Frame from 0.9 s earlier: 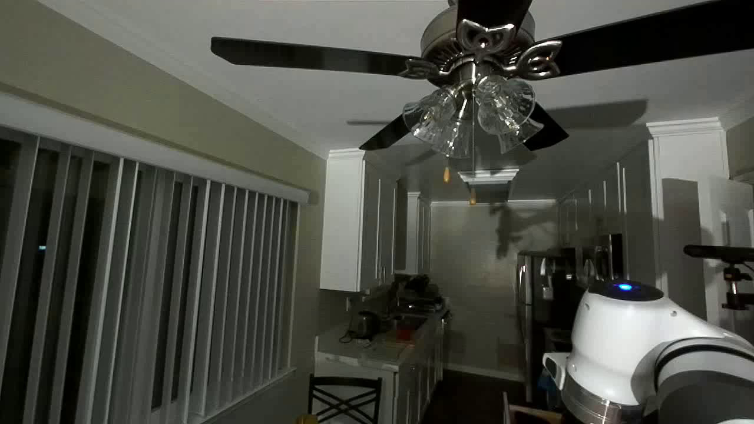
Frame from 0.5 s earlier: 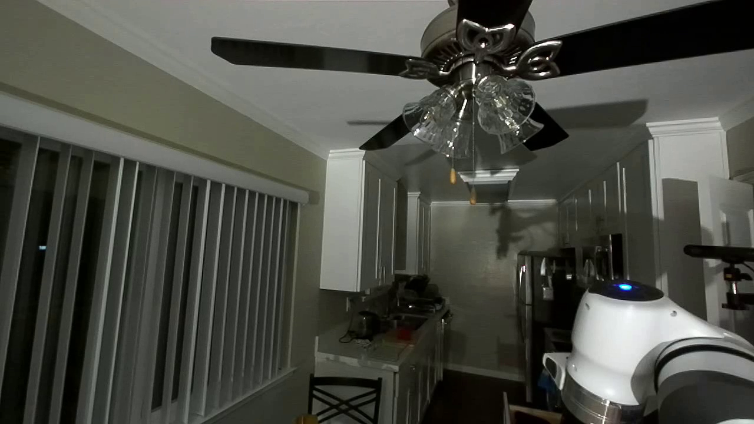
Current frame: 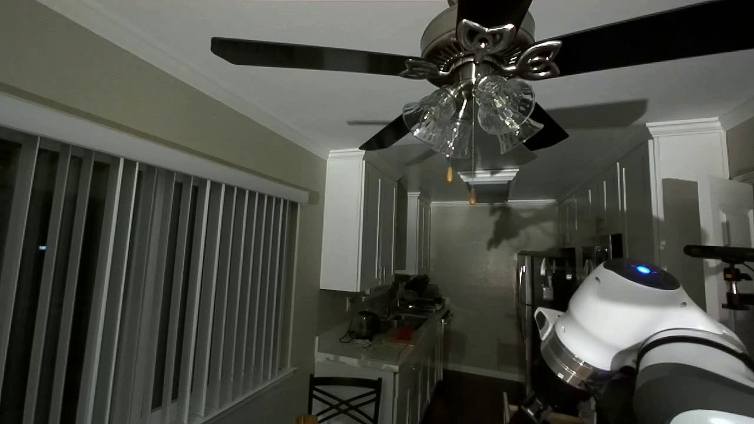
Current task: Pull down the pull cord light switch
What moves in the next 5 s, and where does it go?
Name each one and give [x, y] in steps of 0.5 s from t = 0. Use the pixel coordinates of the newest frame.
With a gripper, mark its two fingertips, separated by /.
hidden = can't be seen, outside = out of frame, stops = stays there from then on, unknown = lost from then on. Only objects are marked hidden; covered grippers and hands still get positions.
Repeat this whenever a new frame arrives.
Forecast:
gripper: [536, 411]/outside [502, 335]/[470, 348] [492, 277]/[460, 282] [491, 255]/[459, 257] [492, 252]/[459, 254] [499, 213]/[465, 208] [500, 193]/[465, 185] [500, 191]/[465, 184] [500, 191]/[465, 184] [503, 194]/[468, 187] [496, 210]/[461, 204]

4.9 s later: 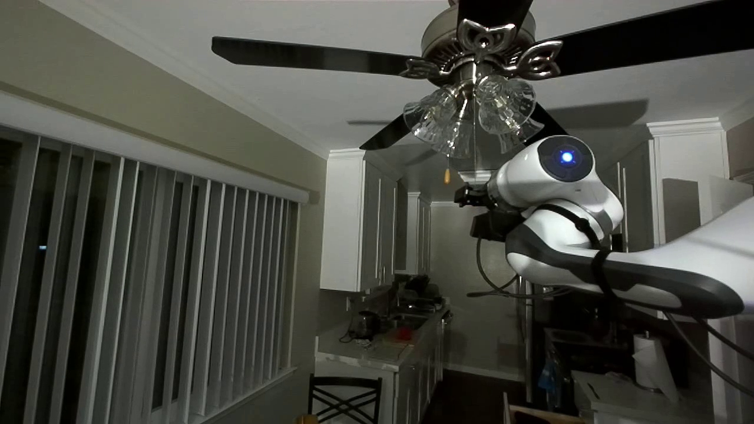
gripper: [497, 210]/[463, 204] [497, 199]/[462, 193] [495, 189]/[460, 184] [494, 189]/[459, 185] [483, 195]/[448, 192] [489, 200]/[455, 197] [483, 198]/[459, 195] [476, 198]/[468, 198] [477, 202]/[470, 201] [480, 205]/[473, 204] [489, 219]/[470, 218]

